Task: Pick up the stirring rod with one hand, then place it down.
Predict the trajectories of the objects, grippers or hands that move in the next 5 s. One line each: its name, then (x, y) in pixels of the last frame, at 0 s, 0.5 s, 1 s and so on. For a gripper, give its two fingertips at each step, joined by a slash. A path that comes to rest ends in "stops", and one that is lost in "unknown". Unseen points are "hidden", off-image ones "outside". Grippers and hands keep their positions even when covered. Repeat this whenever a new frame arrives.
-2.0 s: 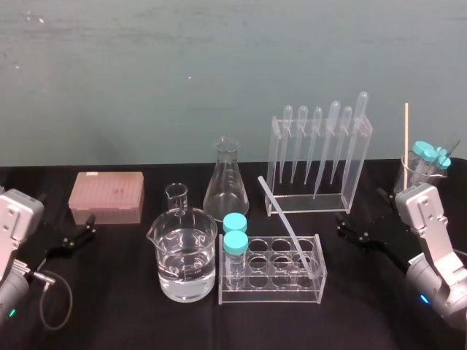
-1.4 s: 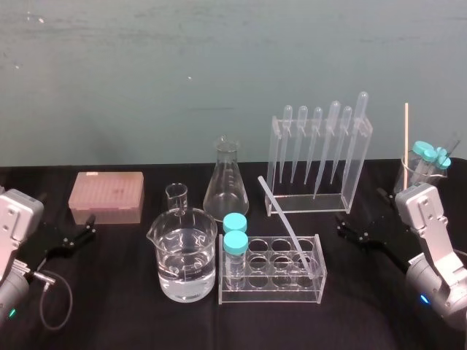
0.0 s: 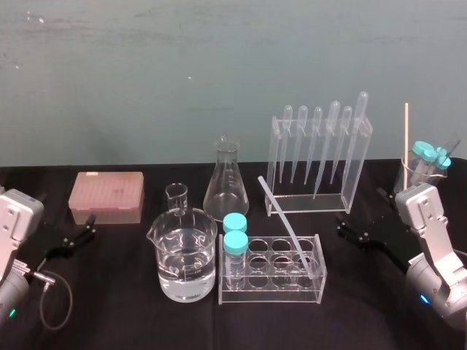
robot's right gripper: (339, 214)/(377, 193) (339, 214)/(377, 193) (339, 214)/(377, 193) (340, 213)/(378, 193) (340, 180)/(384, 155) (294, 170)/(338, 136) (259, 188)/(294, 157) (249, 205)/(280, 178) (251, 209)/(281, 181) (253, 205)/(278, 183) (261, 199)/(272, 189)

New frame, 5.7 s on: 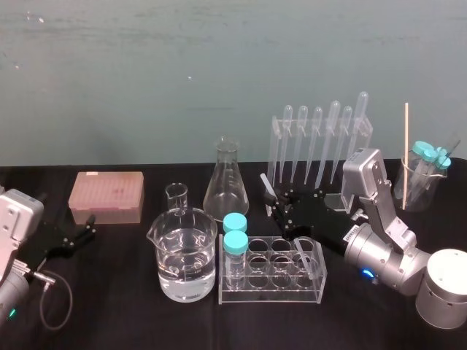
translucent white stirring rod: (288, 226) (290, 192) (302, 166) (311, 164) (313, 166) (315, 169) stops
robot's right gripper: (267, 196)/(270, 194) (273, 160)/(276, 158) (289, 125)/(293, 122) (307, 139)/(310, 136) stops

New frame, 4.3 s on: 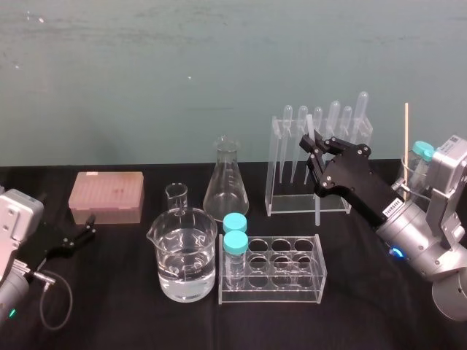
translucent white stirring rod: (315, 170) (315, 170) (315, 170) (315, 170) (312, 174) (302, 189) (291, 210) (288, 223) (288, 225) stops
robot's right gripper: (305, 138)/(308, 135) (305, 138)/(308, 135) (305, 138)/(308, 135) (305, 138)/(308, 135) (303, 140)/(306, 137) (290, 156)/(293, 153) (271, 182)/(274, 179) (267, 197)/(269, 194) (266, 196)/(270, 192) (257, 202)/(273, 183) (252, 205)/(278, 173)

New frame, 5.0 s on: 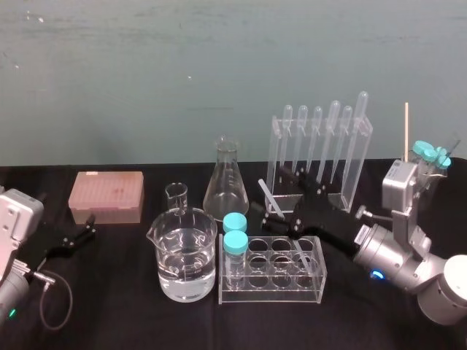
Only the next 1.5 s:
robot's right gripper: (252, 205)/(278, 173) (292, 141)/(331, 112) (321, 196)/(358, 175) (320, 198)/(357, 177)

